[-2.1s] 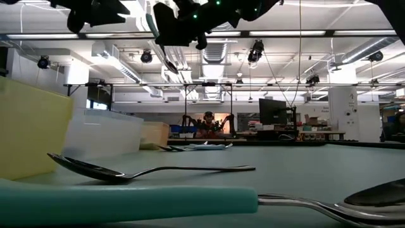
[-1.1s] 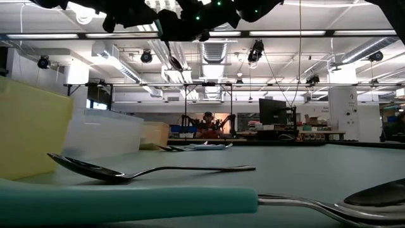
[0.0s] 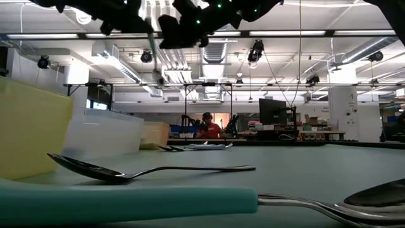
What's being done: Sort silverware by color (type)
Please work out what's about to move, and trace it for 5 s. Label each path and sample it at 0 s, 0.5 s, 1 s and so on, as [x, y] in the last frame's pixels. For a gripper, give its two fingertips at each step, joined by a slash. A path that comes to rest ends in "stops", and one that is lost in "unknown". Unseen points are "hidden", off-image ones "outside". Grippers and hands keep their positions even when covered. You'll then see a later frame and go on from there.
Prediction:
teal-handled spoon: [154, 54] [112, 92] hidden hidden hidden hidden hidden hidden hidden hidden hidden
grey-blue-handled spoon: [196, 148] [196, 148] [196, 148] [196, 148] [196, 148] [188, 129] [173, 98] [159, 67] [152, 51] [151, 45] [151, 44]
robot's left gripper: [151, 29]/[152, 29] [118, 85]/[118, 86] [124, 107]/[125, 108] [143, 80]/[145, 79] [147, 66]/[150, 65] [126, 76]/[126, 74] [128, 82]/[131, 76] [133, 68]/[136, 62] [140, 51]/[143, 44] [147, 42]/[149, 34] [150, 39]/[150, 39]
robot's right gripper: [162, 50]/[165, 50] [200, 104]/[207, 103] [204, 124]/[206, 124] [205, 144]/[203, 142] [206, 160]/[204, 158] [209, 161]/[209, 161] [185, 125]/[185, 126] [157, 68]/[157, 68] [153, 54]/[154, 54] [151, 51]/[151, 51] [151, 51]/[152, 51]

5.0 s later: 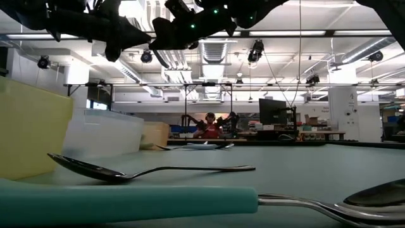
grey-blue-handled spoon: [151, 44] [145, 46] [92, 60] [61, 71] hidden [87, 153] stops
all-metal spoon: [149, 170] [149, 170] [149, 170] [149, 170] [149, 170] [149, 170] [153, 170] [153, 170] [144, 169] [161, 138] [185, 88]
robot's left gripper: [150, 39]/[150, 39] [149, 40]/[149, 40] [79, 62]/[79, 62] [66, 74]/[66, 74] [71, 73]/[65, 63] [89, 53]/[82, 39] [100, 49]/[94, 35] [127, 32]/[123, 18] [132, 26]/[128, 11] [131, 23]/[127, 8] [120, 54]/[116, 43]
robot's right gripper: [151, 51]/[152, 51] [166, 61]/[170, 61] [202, 97]/[206, 100] [208, 114]/[208, 118] [219, 132]/[217, 136] [232, 176]/[227, 177] [220, 174]/[214, 175] [180, 161]/[175, 161] [173, 211]/[169, 206] [170, 196]/[170, 195] [197, 102]/[197, 102]

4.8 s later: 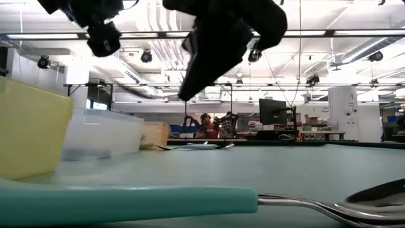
all-metal spoon: [174, 96] [201, 75] [187, 59] [172, 42] [164, 43] [157, 48] [150, 53] [64, 47] hidden hidden hidden
robot's left gripper: [119, 34]/[114, 19] [130, 72]/[126, 60] [155, 55]/[155, 46] [164, 43]/[167, 35] [172, 35]/[175, 30] [174, 29]/[174, 29] [160, 37]/[160, 37] [98, 40]/[98, 40] outside outside outside
robot's right gripper: [183, 118]/[183, 118] [198, 84]/[198, 84] [181, 65]/[181, 65] [169, 45]/[169, 45] [169, 42]/[169, 42] [170, 38]/[170, 38] [184, 35]/[188, 35] [206, 57]/[211, 58] [193, 89]/[197, 91] [189, 95]/[191, 100] [229, 62]/[228, 77]

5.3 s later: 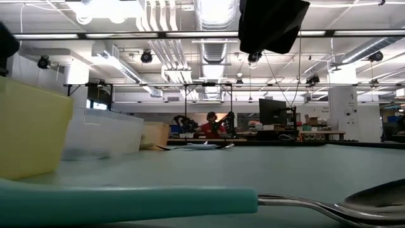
teal-handled spoon: [202, 205] [202, 205] [199, 199] [196, 192] [198, 191] [184, 193] [180, 193] [184, 191] [184, 189] [174, 162] [161, 96]
all-metal spoon: [272, 199] [272, 199] [262, 196] [248, 191] [250, 191] [235, 190] [229, 190] [232, 189] [232, 188] [208, 172] [184, 141]
robot's right gripper: [250, 53]/[247, 71] [297, 101]/[281, 119] [246, 225]/[226, 215] [229, 201]/[214, 193] [172, 165]/[168, 162] outside [147, 196]/[147, 188] [130, 176]/[134, 171] [137, 211]/[139, 199] outside [164, 138]/[163, 138]

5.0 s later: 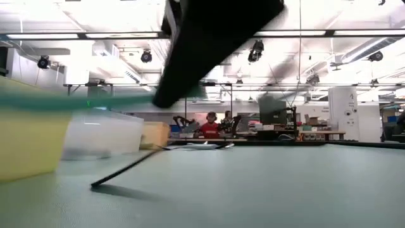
teal-handled spoon: [161, 96] [197, 77] [233, 57] [241, 45] [208, 45] [189, 43] [189, 40] [181, 47] [161, 71] [138, 101] [123, 129]
all-metal spoon: [184, 141] [179, 152] [175, 163] [172, 170] stops
robot's left gripper: outside outside outside [81, 73]/[62, 67] [161, 53]/[162, 48] [176, 33]/[177, 25] [179, 31]/[182, 24] [182, 30]/[182, 28] [162, 67]/[163, 66] [128, 90]/[129, 90] [130, 117]/[132, 117]
robot's right gripper: [164, 138]/[163, 138] [196, 58]/[195, 59] [237, 32]/[236, 33] [234, 66]/[234, 67] [192, 56]/[193, 57] [182, 42]/[184, 43] [185, 42]/[186, 42] [187, 42]/[188, 42] [202, 58]/[208, 55] [226, 102]/[231, 101] [227, 118]/[230, 116]

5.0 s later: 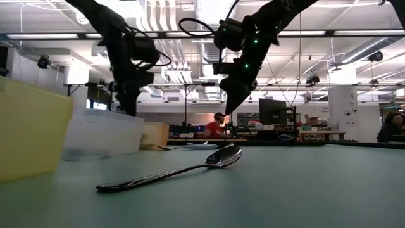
light-blue-handled fork: [208, 146] [208, 146] [208, 146] [208, 146] [209, 147] [208, 141] [198, 118] [182, 83] [174, 67] [173, 64] [171, 60]
robot's left gripper: [130, 117]/[132, 117] [163, 84]/[164, 79] [163, 70]/[164, 65] [155, 58]/[156, 54] [154, 57]/[155, 53] [152, 60]/[153, 56] [150, 86]/[151, 82] [165, 77]/[167, 73] [165, 61]/[168, 56] [164, 60]/[167, 56] [163, 58]/[166, 54]
robot's right gripper: [227, 118]/[230, 116] [210, 115]/[210, 114] [199, 131]/[199, 130] [199, 144]/[199, 143] [204, 157]/[204, 156] [204, 153]/[204, 153] [196, 125]/[197, 125] [180, 83]/[181, 84] [171, 68]/[171, 68] [172, 64]/[172, 64] [169, 61]/[169, 61]

